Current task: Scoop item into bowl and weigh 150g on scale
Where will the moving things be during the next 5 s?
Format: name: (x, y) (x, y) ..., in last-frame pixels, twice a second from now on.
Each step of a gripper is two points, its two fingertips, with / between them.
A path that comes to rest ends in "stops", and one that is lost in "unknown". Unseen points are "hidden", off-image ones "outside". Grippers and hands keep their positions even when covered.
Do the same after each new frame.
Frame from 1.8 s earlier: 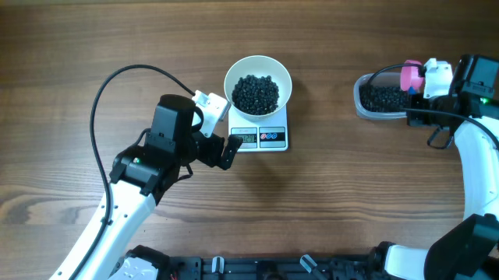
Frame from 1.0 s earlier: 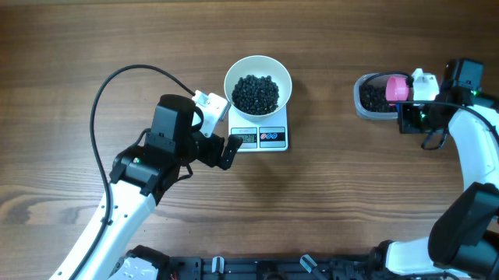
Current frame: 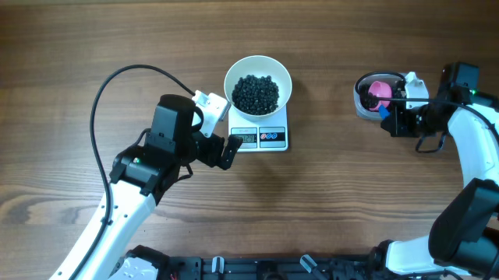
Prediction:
pink scoop with blue handle: (381, 98) (379, 97) (377, 96) (377, 95) (383, 93) (376, 88) (342, 75) (307, 61) (281, 57) (268, 67) (268, 75)
robot's right gripper: (383, 125)/(385, 125) (382, 125)/(383, 125) (377, 119)/(378, 119) (382, 120)/(383, 121) (388, 117)/(389, 118) (384, 114)/(385, 114) (379, 94)/(379, 95) (322, 76)/(322, 76) (292, 85)/(293, 85) (284, 94)/(285, 93) (283, 101)/(284, 100)

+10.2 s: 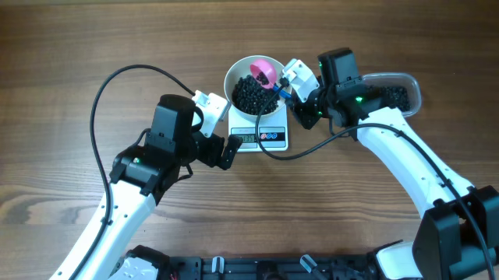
pink scoop with blue handle: (270, 79) (272, 79) (271, 79) (271, 78) (270, 79) (272, 79) (262, 81) (320, 63) (396, 42) (420, 68) (411, 86)
robot's right gripper: (289, 102)/(290, 101) (289, 101)/(290, 100) (289, 101)/(290, 100) (288, 101)/(290, 100) (289, 101)/(290, 99) (294, 98)/(295, 97) (285, 100)/(285, 99) (284, 91)/(285, 90) (394, 68)/(396, 68) (423, 99)/(425, 99) (409, 111)/(411, 111)

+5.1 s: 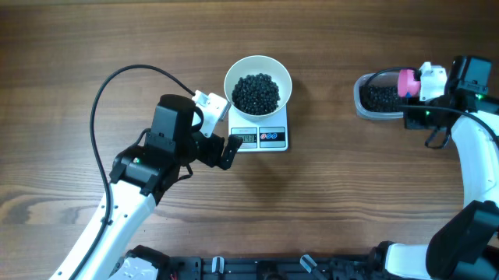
pink scoop with blue handle: (408, 88) (393, 95) (398, 100) (388, 102) (378, 100) (375, 100) (383, 97) (394, 92) (382, 68) (359, 57) (319, 64)
robot's right gripper: (408, 113)/(410, 113) (399, 119)/(401, 119) (404, 124)/(406, 124) (393, 127)/(394, 127) (384, 125)/(385, 125) (378, 125)/(379, 125) (378, 122)/(379, 122) (396, 118)/(397, 118) (398, 100)/(399, 101) (345, 83)/(345, 83) (294, 93)/(295, 93)

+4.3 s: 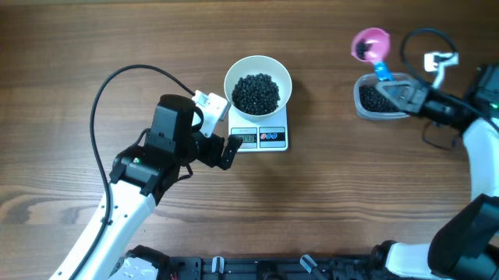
pink scoop with blue handle: (375, 54) (335, 61) (295, 68) (270, 72) (268, 71) (266, 71) (293, 52) (309, 40) (282, 53) (276, 63) (269, 73)
robot's right gripper: (375, 86)/(376, 86) (310, 88)/(311, 87) (287, 97)/(288, 97) (287, 98)/(288, 96) (288, 97)/(289, 96) (282, 96)/(283, 95) (318, 68)/(320, 67) (316, 73)/(317, 72) (289, 83)/(290, 82) (285, 90)/(286, 89) (281, 99)/(282, 98)

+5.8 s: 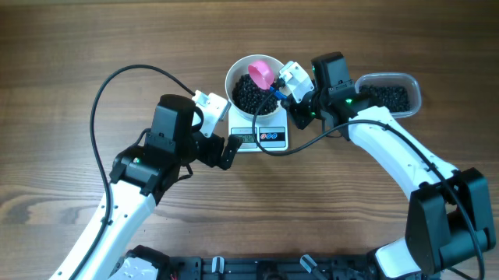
pink scoop with blue handle: (267, 80) (266, 81) (266, 82) (267, 84) (262, 88) (261, 91) (264, 84) (268, 70) (271, 55) (269, 65) (267, 75)
robot's right gripper: (284, 103)/(285, 102) (282, 104)/(283, 103) (279, 102)/(280, 101) (285, 108)/(286, 107) (283, 111)/(284, 110) (275, 116)/(276, 115) (285, 108)/(286, 108) (284, 92)/(285, 91) (285, 85)/(287, 84) (288, 99)/(289, 97) (287, 100)/(288, 99)

